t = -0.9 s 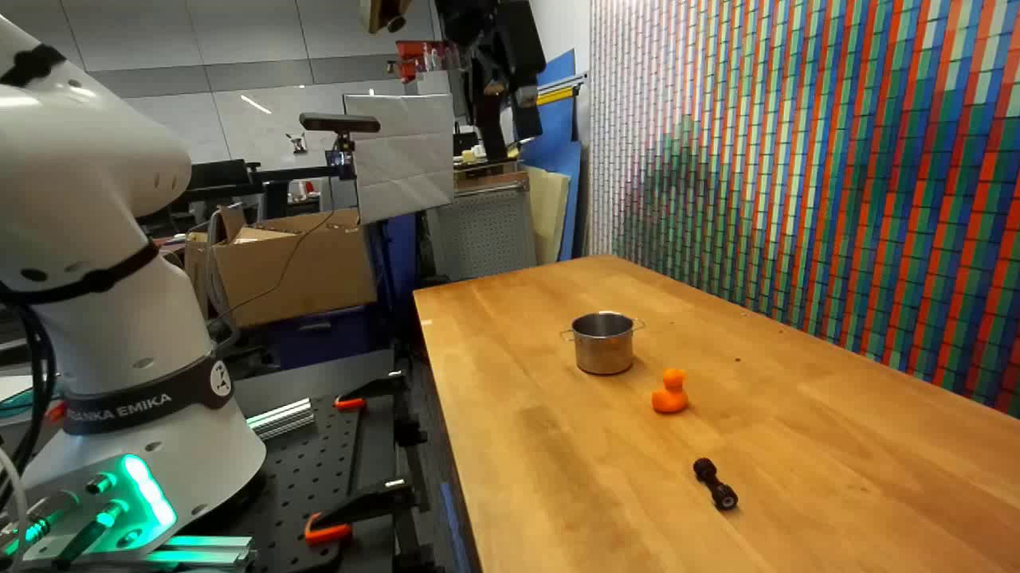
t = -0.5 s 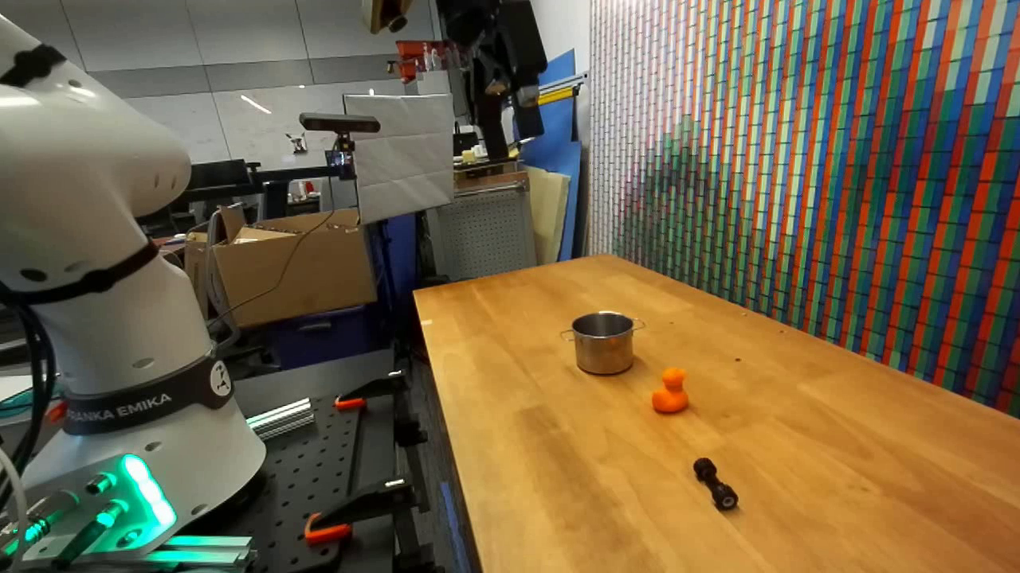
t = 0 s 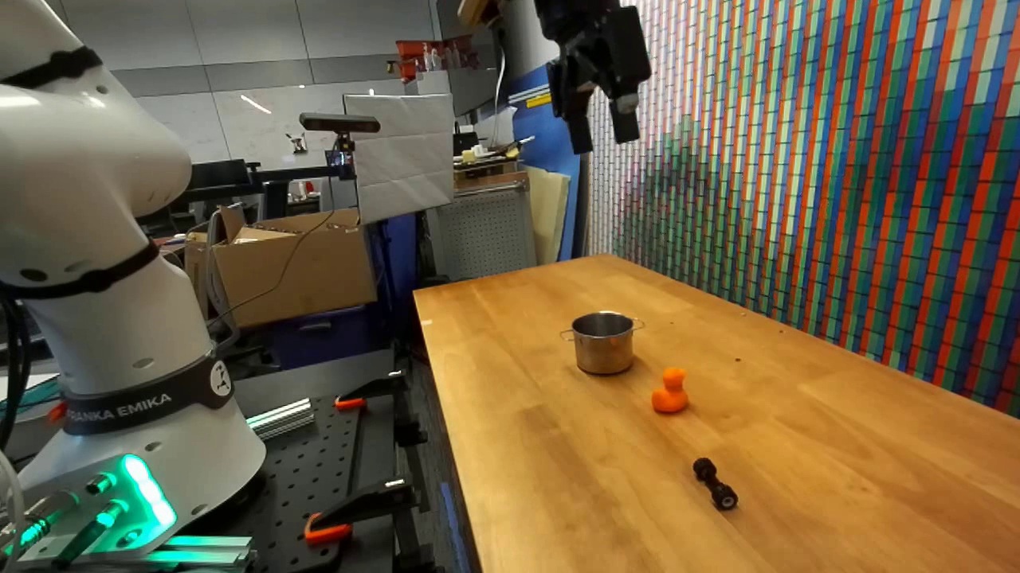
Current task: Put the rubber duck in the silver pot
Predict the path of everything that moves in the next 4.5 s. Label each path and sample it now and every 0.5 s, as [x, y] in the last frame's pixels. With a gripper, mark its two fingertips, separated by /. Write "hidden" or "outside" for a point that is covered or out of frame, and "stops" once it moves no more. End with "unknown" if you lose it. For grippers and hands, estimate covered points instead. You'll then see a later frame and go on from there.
orange rubber duck: [669, 393] [669, 393] [669, 393] [669, 393] [669, 394] [662, 350] [653, 288] [632, 305] [609, 334] [606, 345]
black robot gripper: [583, 151]/[628, 140] [643, 247]/[691, 261] [641, 321]/[684, 348] [646, 354]/[686, 384] [655, 385]/[686, 411] [654, 351]/[676, 372] [648, 294]/[663, 308] [624, 281]/[639, 297] [597, 275]/[614, 295] [619, 240]/[645, 260]

